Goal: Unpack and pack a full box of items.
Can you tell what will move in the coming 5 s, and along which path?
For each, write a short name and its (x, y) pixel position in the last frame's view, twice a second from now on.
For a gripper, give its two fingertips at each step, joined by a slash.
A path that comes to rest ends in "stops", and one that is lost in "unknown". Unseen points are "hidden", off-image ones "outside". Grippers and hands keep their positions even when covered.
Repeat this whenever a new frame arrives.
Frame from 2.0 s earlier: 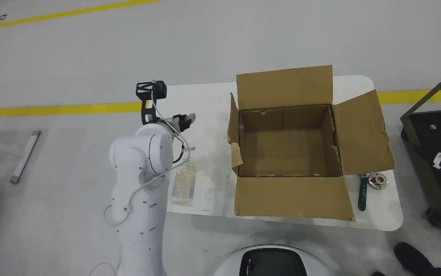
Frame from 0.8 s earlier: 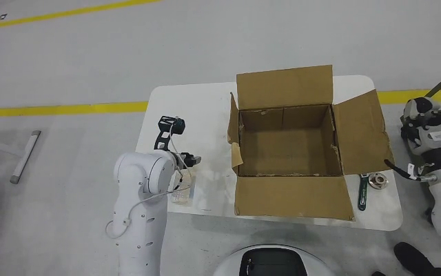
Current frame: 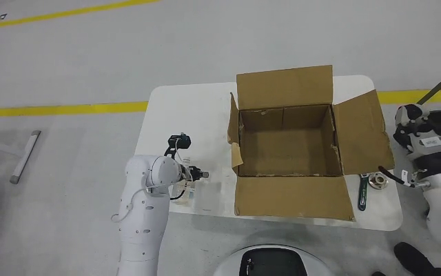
clear plastic water bottle: (184, 182) (184, 182) (184, 182) (184, 182) (184, 181) (185, 174) (185, 163) (188, 150) (190, 142) (214, 124) (234, 114)
robot's left gripper: (175, 172)/(210, 176) (175, 175)/(210, 179) (167, 174)/(202, 176) (170, 178)/(200, 179) (173, 181)/(196, 181) (177, 181)/(194, 181) (176, 173)/(193, 174) (179, 146)/(196, 146) (182, 144)/(198, 144) (199, 112)/(216, 116) (230, 112)/(247, 121)
robot's right gripper: (398, 106)/(398, 106) (399, 108)/(399, 108) (399, 107)/(400, 107) (398, 107)/(399, 107) (398, 107)/(398, 107) (398, 106)/(398, 106) (401, 105)/(401, 105) (419, 106)/(419, 106) (408, 113)/(413, 118) (407, 114)/(427, 122) (405, 118)/(437, 116)

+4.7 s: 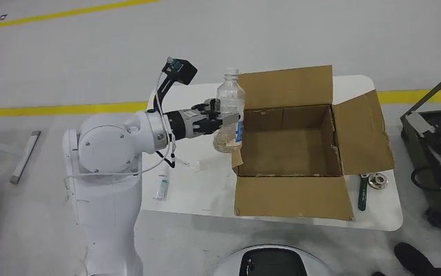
clear plastic water bottle: (229, 112) (236, 115) (265, 106) (269, 108) (272, 114) (277, 130) (276, 138) (278, 148) (276, 150) (270, 152) (269, 150)
robot's left gripper: (222, 110)/(239, 118) (230, 112)/(247, 121) (263, 104)/(281, 113) (259, 110)/(279, 112) (261, 112)/(281, 114) (267, 131)/(288, 129) (266, 139)/(287, 137) (268, 149)/(288, 146) (264, 148)/(285, 145) (260, 150)/(280, 149) (259, 154)/(279, 152)
robot's right gripper: (407, 115)/(431, 120) (403, 119)/(438, 117) (404, 112)/outside (413, 111)/outside (404, 109)/outside (396, 111)/outside (390, 114)/(439, 107) (390, 115)/(439, 107) (393, 116)/outside (396, 114)/outside (401, 114)/outside

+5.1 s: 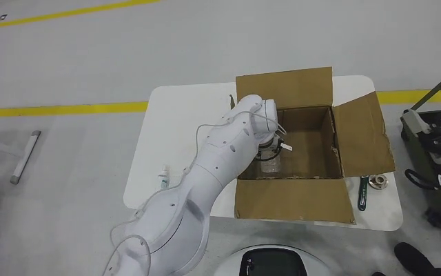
clear plastic water bottle: (269, 149) (267, 159) stops
robot's left gripper: (258, 154)/(279, 153) (256, 136)/(298, 138) (258, 111)/(306, 116) (239, 121)/(275, 123) (237, 128)/(238, 128) (215, 118)/(255, 119) (173, 130)/(218, 129) (169, 132)/(213, 130) (151, 141)/(190, 136) (142, 167)/(178, 165) (142, 175)/(178, 177)
robot's right gripper: (401, 114)/outside (401, 114)/outside (394, 116)/outside (387, 117)/(437, 107) (384, 118)/(434, 109) (382, 117)/(433, 106) (375, 118)/(425, 106) (367, 120)/(417, 106) (367, 123)/(417, 109) (367, 124)/(416, 111) (360, 122)/(409, 108)

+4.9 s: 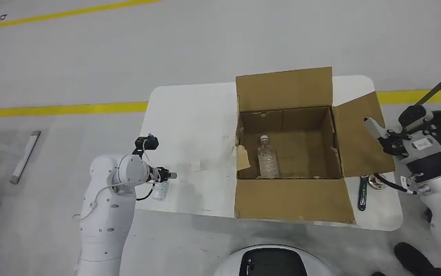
small white spray bottle: (162, 184) (162, 184) (162, 184) (162, 184) (162, 184) (161, 183) (157, 160) (157, 134) (177, 121) (202, 113) (232, 109)
robot's left gripper: (142, 175)/(178, 177) (141, 176)/(177, 177) (138, 181)/(172, 181) (142, 182)/(175, 182) (152, 184)/(172, 185) (158, 184)/(168, 185) (154, 167)/(162, 167) (155, 130)/(164, 132) (156, 130)/(166, 132) (209, 109)/(216, 113) (213, 111)/(221, 115)
robot's right gripper: (361, 122)/(410, 108) (358, 121)/(408, 105) (360, 121)/(410, 106) (359, 121)/(409, 107) (360, 120)/(410, 106) (362, 120)/(413, 106) (362, 120)/(412, 106) (359, 122)/(409, 108) (364, 117)/(400, 108) (377, 110)/(378, 110) (380, 112)/(381, 112)

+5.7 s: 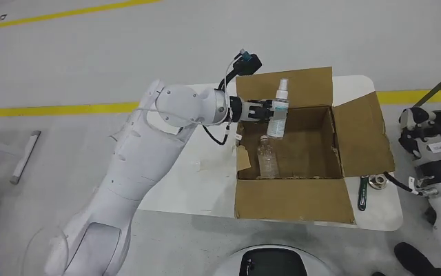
small white spray bottle: (279, 110) (276, 119) (274, 128) (263, 133) (280, 134) (275, 138) (270, 142) (267, 148) (267, 150) (273, 132) (278, 97)
robot's left gripper: (277, 113)/(285, 115) (276, 114)/(285, 116) (270, 131)/(280, 131) (255, 137)/(265, 136) (276, 138)/(286, 137) (274, 141)/(284, 141) (267, 143)/(276, 143) (260, 148)/(270, 149) (262, 153)/(272, 155) (272, 137)/(283, 139) (273, 102)/(285, 102)
robot's right gripper: (403, 109)/(403, 109) (395, 109)/(398, 109) (393, 110)/(396, 109) (395, 109)/(398, 108) (392, 107)/(397, 106) (384, 98)/(384, 98) (367, 108)/(367, 108) (365, 109)/(366, 109) (367, 111)/(367, 111) (370, 108)/(371, 108) (348, 120)/(348, 119)

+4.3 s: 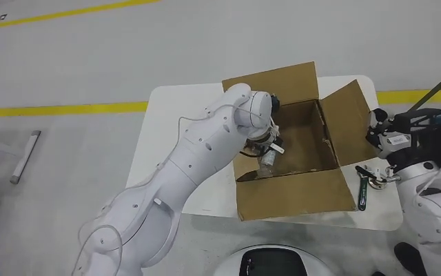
small white spray bottle: (271, 146) (276, 111) (264, 88) (214, 64) (198, 61) (197, 61) (197, 61) (197, 61) (197, 61) (210, 70) (261, 106)
robot's left gripper: (265, 149)/(275, 150) (277, 111)/(288, 111) (264, 95)/(275, 94) (211, 67)/(222, 63) (194, 67)/(204, 63) (194, 67)/(204, 63) (194, 67)/(204, 63) (194, 67)/(204, 63) (194, 67)/(204, 63) (196, 69)/(207, 64) (264, 118)/(275, 116)
robot's right gripper: (368, 112)/(368, 111) (365, 110)/(365, 110) (334, 126)/(334, 126) (317, 132)/(317, 132) (272, 118)/(273, 118) (235, 131)/(235, 131) (221, 149)/(221, 148) (221, 150)/(221, 150) (243, 132)/(244, 132) (334, 107)/(335, 107) (380, 104)/(381, 103)

